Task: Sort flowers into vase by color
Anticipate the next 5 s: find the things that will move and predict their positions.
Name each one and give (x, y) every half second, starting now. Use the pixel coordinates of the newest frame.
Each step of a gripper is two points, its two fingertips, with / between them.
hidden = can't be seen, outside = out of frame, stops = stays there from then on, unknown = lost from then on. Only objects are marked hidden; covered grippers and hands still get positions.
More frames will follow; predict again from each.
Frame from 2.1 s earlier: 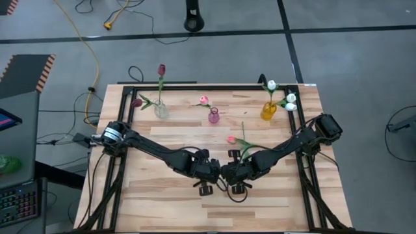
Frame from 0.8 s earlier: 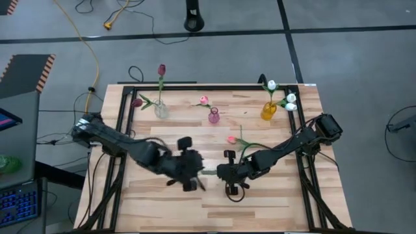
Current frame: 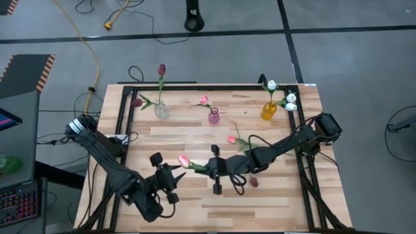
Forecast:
pale pink tulip: (197, 167) (202, 154) (218, 142) (229, 139) (231, 139) (231, 139) (231, 140) (230, 142) (227, 146) stops
robot's left gripper: (183, 166)/(185, 172) (186, 168)/(188, 174) (187, 170)/(190, 175) (192, 165)/(194, 170) (209, 156)/(211, 162) (216, 151)/(217, 157) (218, 153)/(218, 154) (217, 156)/(217, 156) stops
robot's right gripper: (196, 171)/(196, 171) (196, 155)/(196, 155) (200, 149)/(200, 149) (218, 144)/(218, 144) (212, 145)/(212, 145) (211, 147)/(211, 147) (210, 148)/(210, 147) (208, 150)/(208, 148) (212, 157)/(211, 149) (217, 158)/(217, 151) (217, 153)/(217, 152)

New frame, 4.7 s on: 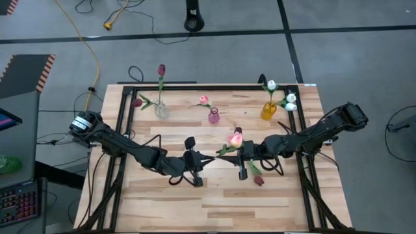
pale pink tulip: (227, 148) (227, 144) (227, 134) (227, 118) (228, 105) (228, 101) (228, 97) (228, 98) (226, 107) stops
robot's left gripper: (215, 158)/(215, 158) (214, 156)/(215, 159) (194, 147)/(195, 153) (191, 155)/(192, 161) (190, 156)/(191, 162) stops
robot's right gripper: (217, 156)/(217, 152) (217, 150)/(217, 149) (216, 138)/(216, 137) (218, 117)/(218, 116) (220, 103)/(220, 103) (220, 102)/(220, 102) (221, 101)/(222, 100) (220, 102)/(222, 100) (220, 109)/(226, 102) (228, 116)/(234, 107) (239, 141)/(244, 133)

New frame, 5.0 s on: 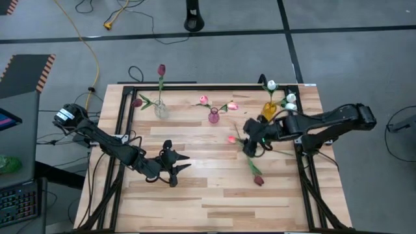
dark red tulip: (250, 161) (250, 161) (250, 161) (246, 163) (239, 168) (228, 175) (220, 181) (217, 184) (213, 192) stops
bright pink tulip: (252, 146) (252, 146) (251, 146) (243, 151) (235, 154) stops
robot's left gripper: (190, 159)/(191, 164) (190, 159)/(191, 164) (190, 159)/(191, 164) (190, 159)/(191, 164) (190, 159)/(191, 164) (191, 162)/(192, 167) (193, 168)/(193, 173) (193, 168)/(193, 173) (198, 169)/(198, 174) (215, 181)/(216, 187) (217, 187)/(217, 193)
robot's right gripper: (239, 141)/(244, 133) (247, 160)/(253, 152) (247, 166)/(253, 159) (249, 165)/(252, 161) (243, 170)/(243, 169) (226, 178)/(226, 177) (222, 179)/(222, 178) (222, 180)/(220, 178) (223, 182)/(219, 176) (234, 177)/(231, 171) (242, 172)/(239, 165)

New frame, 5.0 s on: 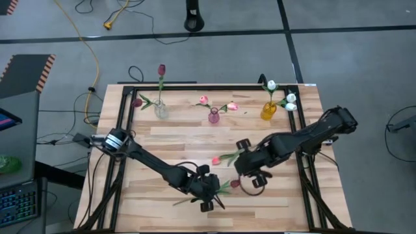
dark red tulip: (213, 192) (213, 191) (213, 192) (213, 190) (210, 173) (195, 146) (182, 124) (170, 103) (168, 95) (167, 88) (165, 84)
robot's left gripper: (216, 187)/(217, 193) (214, 188)/(214, 193) (211, 190)/(212, 195) (212, 190)/(212, 191) (211, 175)/(211, 175) (192, 142)/(192, 142) (175, 112)/(175, 112) (175, 101)/(175, 101) (172, 91)/(172, 91) (170, 87)/(170, 87) (165, 83)/(165, 84)
robot's right gripper: (242, 172)/(240, 165) (245, 166)/(243, 159) (244, 167)/(242, 160) (244, 167)/(242, 160) (241, 159)/(239, 152) (234, 144)/(233, 137) (226, 134)/(225, 127) (224, 129)/(225, 122) stops

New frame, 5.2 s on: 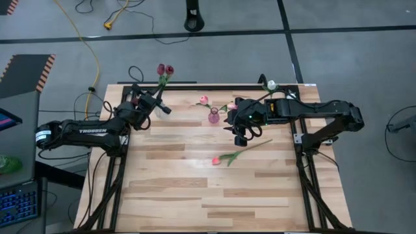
robot's left gripper: (165, 83)/(165, 84) (161, 81)/(163, 82) (160, 80)/(166, 84) (165, 86)/(170, 92) (177, 107)/(180, 114) (182, 125)/(184, 133) stops
robot's right gripper: (224, 129)/(225, 122) (224, 129)/(225, 122) (224, 129)/(225, 122) (225, 129)/(225, 122) (227, 141)/(227, 134) (231, 156)/(230, 150) (237, 157)/(237, 151) (234, 159)/(234, 153) (233, 157)/(234, 152) stops

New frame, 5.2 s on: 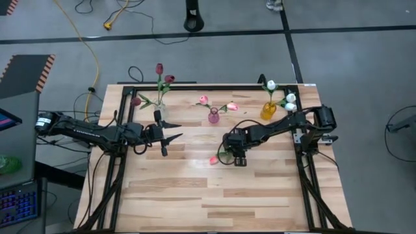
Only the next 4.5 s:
pale pink tulip: (224, 108) (224, 108) (224, 108) (224, 108) (224, 108) (225, 108) (226, 108) (229, 105) (231, 102) (230, 99)
bright pink tulip: (233, 153) (227, 151) (222, 148) (216, 141) (210, 126) (207, 118) (204, 111) (205, 105) (205, 101) (205, 100)
robot's right gripper: (235, 157)/(235, 152) (236, 156)/(236, 155) (230, 153)/(230, 153) (213, 144)/(213, 144) (204, 127)/(204, 126) (203, 112)/(203, 111) (203, 108)/(204, 107) (204, 106)/(205, 106) (206, 100)/(206, 100) (206, 101)/(206, 100)

